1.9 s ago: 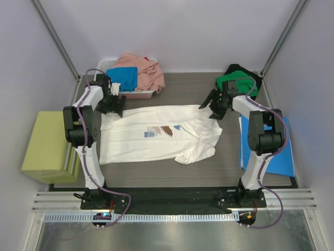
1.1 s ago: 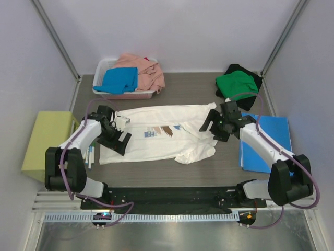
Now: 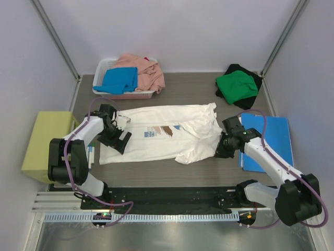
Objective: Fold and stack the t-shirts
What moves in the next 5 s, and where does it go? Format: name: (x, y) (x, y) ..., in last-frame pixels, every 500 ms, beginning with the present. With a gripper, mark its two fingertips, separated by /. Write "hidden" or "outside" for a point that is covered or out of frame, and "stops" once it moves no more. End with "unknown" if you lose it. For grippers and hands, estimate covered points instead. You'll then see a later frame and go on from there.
white printed t-shirt: (161, 134) (164, 139) stops
robot's left gripper: (109, 146)/(123, 153) (109, 142)/(123, 149) (107, 141)/(122, 148) (116, 130)/(130, 138) (116, 132)/(130, 139) (114, 137)/(128, 144) (115, 137)/(129, 144) (114, 137)/(128, 145) (113, 139)/(127, 147) stops
robot's right gripper: (215, 156)/(215, 156) (215, 164)/(223, 167) (195, 129)/(207, 135) (197, 140)/(209, 145) (201, 147)/(209, 151) (202, 143)/(202, 143) (196, 137)/(206, 140) (203, 145)/(211, 147) (203, 136)/(203, 136) (211, 121)/(211, 121) (208, 118)/(219, 125)

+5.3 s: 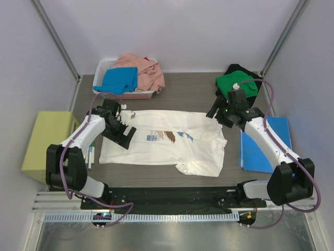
robot's right gripper: (207, 116)/(219, 122) (194, 140)/(205, 146) (192, 135)/(199, 138) (196, 138)/(196, 138) (194, 123)/(194, 123) (193, 150)/(206, 155) (200, 144)/(216, 148) (205, 142)/(210, 144) (206, 135)/(206, 135) (202, 137)/(218, 145) (201, 116)/(214, 125)

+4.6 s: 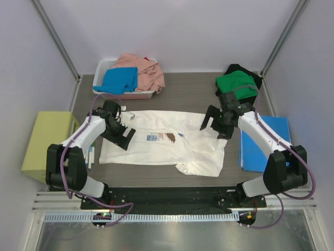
robot's left gripper: (112, 141)/(126, 149) (119, 137)/(133, 145) (162, 132)/(171, 145) (178, 132)/(189, 144) (187, 140)/(198, 152) (190, 143)/(198, 152) (191, 147)/(192, 148) (192, 141)/(192, 141) (182, 150)/(186, 164) (154, 125)/(165, 132) (118, 119)/(131, 119)
robot's right gripper: (202, 129)/(218, 138) (201, 115)/(214, 124) (201, 111)/(213, 121) (199, 110)/(211, 120) (198, 109)/(210, 119) (199, 110)/(211, 120) stops

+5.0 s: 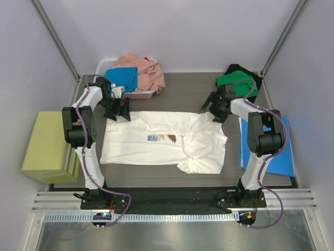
robot's left gripper: (117, 120)/(130, 120) (113, 123)/(126, 122) (108, 116)/(121, 116) (107, 117)/(121, 123) (103, 153)/(116, 161) (103, 155)/(116, 163) (104, 155)/(117, 162) (102, 156)/(116, 163) (108, 158)/(110, 159) (108, 154)/(109, 154) (105, 153)/(105, 153)
robot's right gripper: (202, 111)/(214, 120) (204, 111)/(216, 120) (208, 105)/(220, 116) (210, 109)/(224, 119) (208, 161)/(227, 168) (212, 165)/(229, 171) (210, 164)/(224, 169) (212, 165)/(223, 169) (216, 165)/(218, 165) (218, 166)/(218, 166) (218, 170)/(219, 170)

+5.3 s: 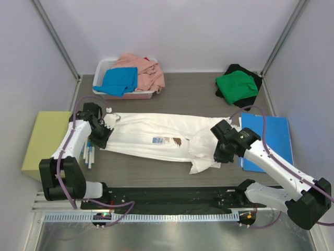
white printed t-shirt: (170, 139) (170, 132) (171, 129) (173, 127) (174, 125) (174, 125) (174, 125) (177, 126) stops
robot's left gripper: (105, 147)/(105, 148) (108, 118)/(108, 118) (111, 117)/(112, 117) (107, 124)/(122, 129) (114, 119)/(128, 127) (115, 121)/(130, 129) (119, 122)/(132, 128) (112, 136)/(126, 143) (98, 141)/(113, 146) (129, 120)/(142, 126) (134, 127)/(146, 130)
robot's right gripper: (216, 160)/(217, 161) (215, 143)/(216, 143) (217, 124)/(217, 124) (215, 116)/(216, 116) (210, 110)/(225, 117) (212, 106)/(228, 115) (208, 127)/(223, 136) (209, 131)/(224, 139) (218, 131)/(233, 139) (213, 132)/(229, 140) (212, 132)/(228, 140)

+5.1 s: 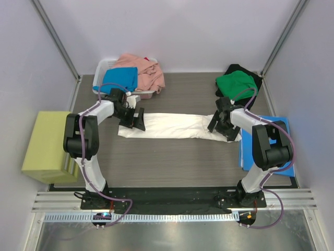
white printed t-shirt: (178, 127) (174, 128) (172, 129) (172, 129) (172, 129) (172, 129) (172, 129) (172, 129) (171, 128) (168, 124) (165, 123)
robot's left gripper: (132, 128)/(144, 130) (117, 129)/(129, 130) (118, 134)/(131, 136) (132, 119)/(144, 123) (126, 124)/(139, 127) (124, 127)/(137, 130) (123, 125)/(136, 129) (120, 126)/(134, 130) (118, 131)/(131, 137) (115, 135)/(129, 141) (116, 134)/(130, 140)
robot's right gripper: (212, 132)/(228, 140) (209, 132)/(225, 140) (204, 116)/(220, 125) (206, 123)/(221, 131) (206, 129)/(222, 136) (208, 128)/(223, 135) (210, 124)/(226, 131) (211, 131)/(227, 137) (211, 130)/(227, 137) (205, 116)/(220, 122) (202, 112)/(217, 118)

